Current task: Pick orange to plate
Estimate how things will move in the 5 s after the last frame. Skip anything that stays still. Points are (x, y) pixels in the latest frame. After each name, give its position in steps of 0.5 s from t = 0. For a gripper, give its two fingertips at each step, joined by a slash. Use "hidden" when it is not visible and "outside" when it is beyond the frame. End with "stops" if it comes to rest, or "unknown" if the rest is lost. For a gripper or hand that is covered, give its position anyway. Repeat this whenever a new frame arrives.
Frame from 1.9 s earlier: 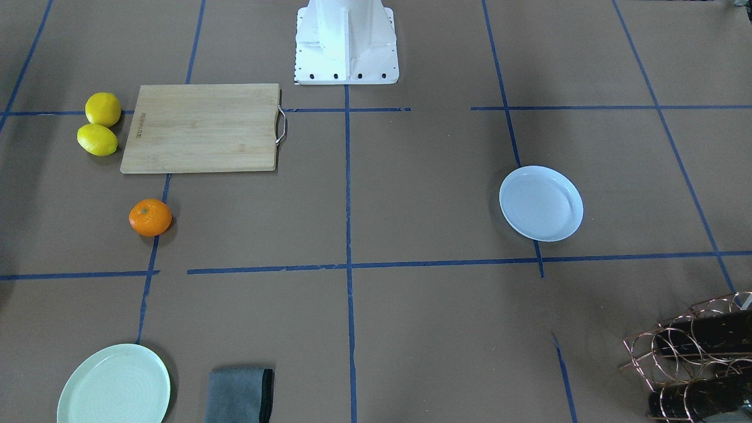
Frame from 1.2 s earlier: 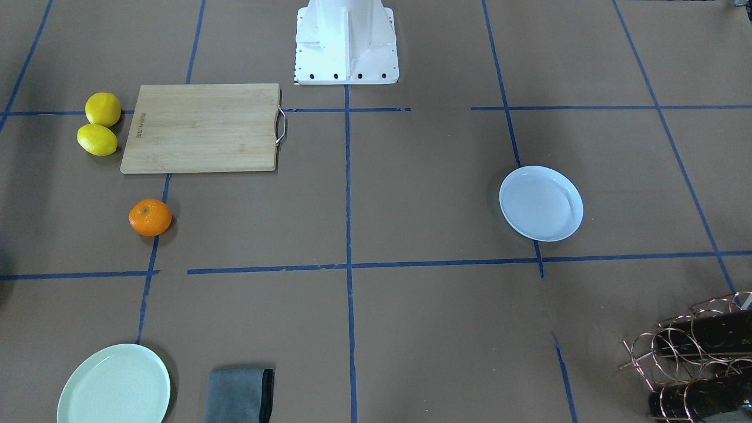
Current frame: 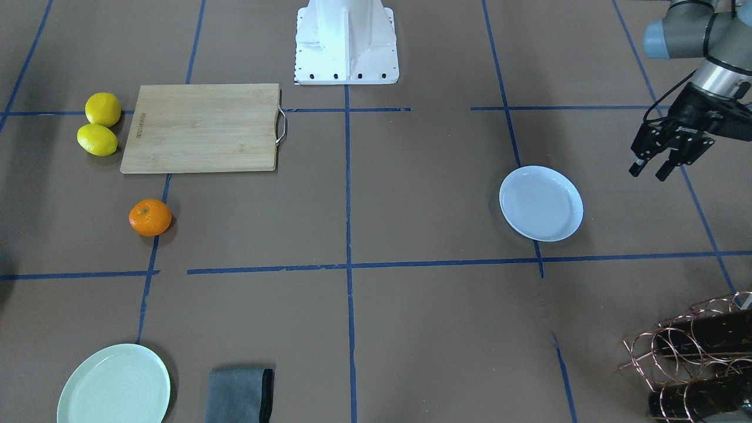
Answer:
pale blue plate: (541, 203) (541, 203) (541, 203) (513, 209) (478, 216) (441, 222) (369, 218) (359, 215) (353, 212) stops
robot's left gripper: (664, 179)/(631, 173) (598, 204)/(579, 203) (587, 215)/(571, 215) (577, 216)/(573, 216) (560, 209)/(559, 209) (483, 221)/(482, 221) (410, 218)/(409, 218) (392, 213)/(391, 213) (395, 211)/(382, 209) (459, 214)/(417, 203) (672, 209)/(616, 192)

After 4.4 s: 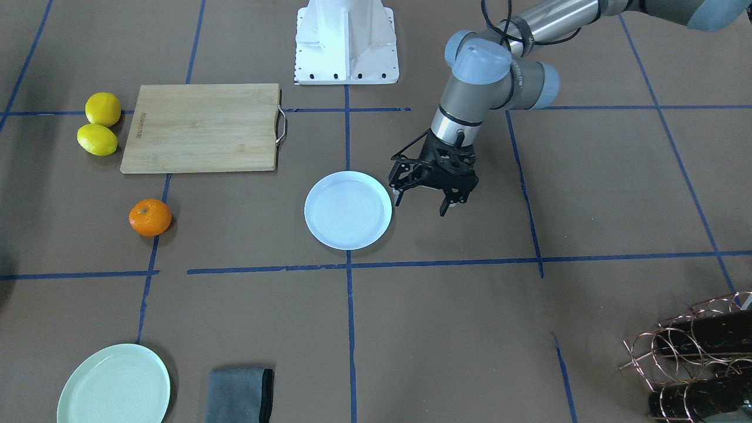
orange: (150, 217) (150, 217) (150, 217) (150, 217) (150, 217) (150, 217) (150, 217) (150, 217) (150, 217) (173, 218) (204, 220)
robot's left gripper: (436, 215)/(397, 205) (624, 211)/(570, 194) outside outside outside stops
robot's right gripper: outside outside outside outside (101, 192)/(52, 206) (159, 201)/(113, 211) (165, 208)/(119, 216) (170, 213)/(125, 221) (172, 215)/(127, 223) (179, 218)/(138, 226) (218, 220)/(181, 227)

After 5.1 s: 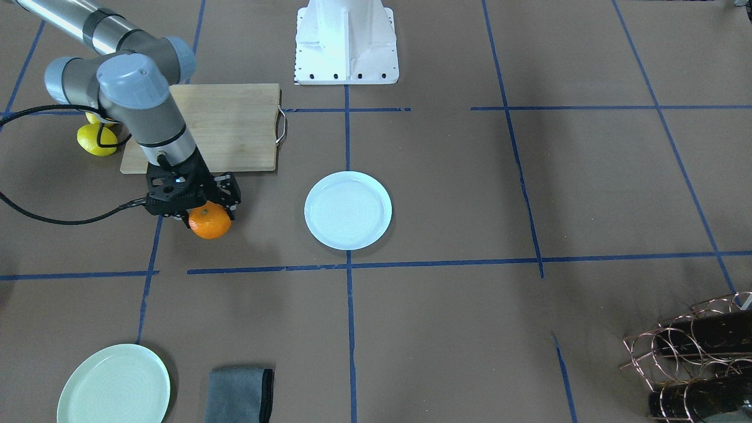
orange: (209, 220) (278, 216) (342, 212) (345, 209) stops
robot's right gripper: (233, 219)/(195, 226) (318, 222)/(281, 224) (360, 217)/(325, 216) (363, 212)/(329, 211) (368, 210)/(329, 208) (369, 213)/(327, 213) (278, 232)/(227, 237) (57, 232)/outside outside outside outside

